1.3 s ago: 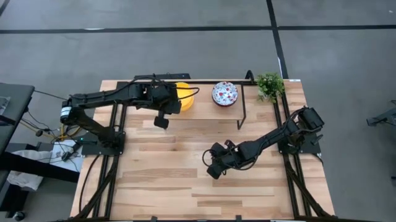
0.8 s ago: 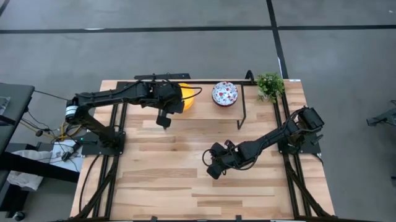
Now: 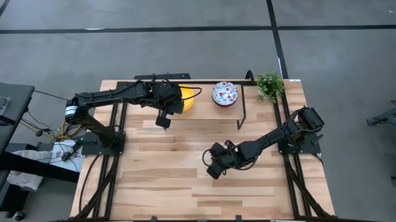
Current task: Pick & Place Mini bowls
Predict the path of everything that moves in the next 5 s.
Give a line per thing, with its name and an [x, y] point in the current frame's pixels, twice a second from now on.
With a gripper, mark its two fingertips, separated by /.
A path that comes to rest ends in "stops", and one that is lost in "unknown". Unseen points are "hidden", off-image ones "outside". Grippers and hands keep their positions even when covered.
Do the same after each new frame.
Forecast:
robot's left gripper: [178, 109]/[178, 109] [178, 107]/[177, 110] [177, 104]/[176, 108] [175, 99]/[174, 104] [174, 99]/[173, 104] [174, 94]/[174, 99] [162, 110]/[163, 114] [152, 118]/[152, 121] [156, 125]/[156, 129] [159, 129]/[159, 132] [159, 129]/[159, 132]
robot's right gripper: [212, 159]/[212, 159] [212, 159]/[212, 159] [212, 159]/[212, 159] [212, 159]/[212, 159] [211, 159]/[211, 159] [211, 158]/[211, 158] [211, 152]/[211, 152] [234, 144]/[234, 144] [254, 146]/[254, 146] [278, 143]/[278, 143] [279, 154]/[279, 154]

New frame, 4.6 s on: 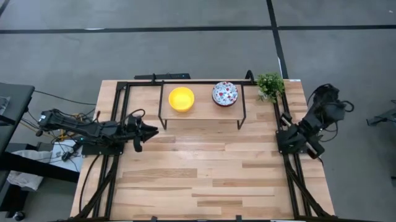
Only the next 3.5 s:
robot's right gripper: [280, 145]/[280, 145] [278, 162]/[278, 162] [264, 164]/[264, 164] stops

